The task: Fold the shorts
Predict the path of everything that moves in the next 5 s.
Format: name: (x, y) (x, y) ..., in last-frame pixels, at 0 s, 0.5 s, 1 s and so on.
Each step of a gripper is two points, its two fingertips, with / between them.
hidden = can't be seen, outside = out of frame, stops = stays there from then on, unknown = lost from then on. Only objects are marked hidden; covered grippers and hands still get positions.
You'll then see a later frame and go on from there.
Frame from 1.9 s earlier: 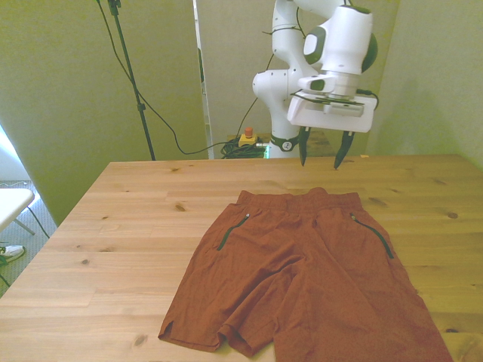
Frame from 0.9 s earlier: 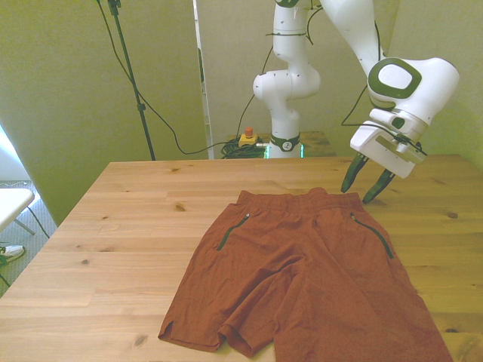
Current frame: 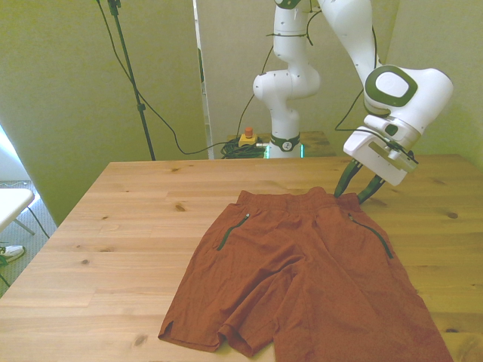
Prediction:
rust-orange shorts: (303, 281) (303, 281) (303, 281) (303, 277) (295, 270) (274, 266) (263, 267) stops
gripper: (338, 194)/(356, 205) (346, 199)/(355, 204) (348, 201)/(349, 202) (343, 181)/(343, 181) (304, 162)/(304, 162) (250, 161)/(250, 161) (225, 193)/(230, 194) (222, 186)/(237, 192) (264, 153)/(294, 163) (330, 185)/(349, 195) (341, 210)/(360, 217)

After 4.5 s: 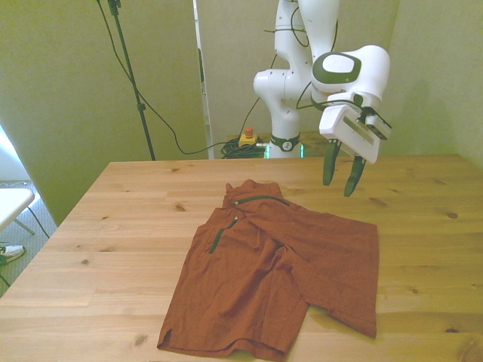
rust-orange shorts: (263, 269) (263, 269) (263, 269) (263, 269) (263, 269) (263, 270) (263, 268) (255, 270) (237, 277) (230, 277) (216, 279)
gripper: (330, 185)/(349, 195) (341, 210)/(360, 217) (344, 222)/(363, 227) (344, 227)/(364, 232) (353, 236)/(366, 238) (362, 249)/(364, 249) (365, 240)/(365, 240) (301, 211)/(301, 211) (227, 216)/(227, 216) (169, 231)/(169, 231) (121, 249)/(125, 251)

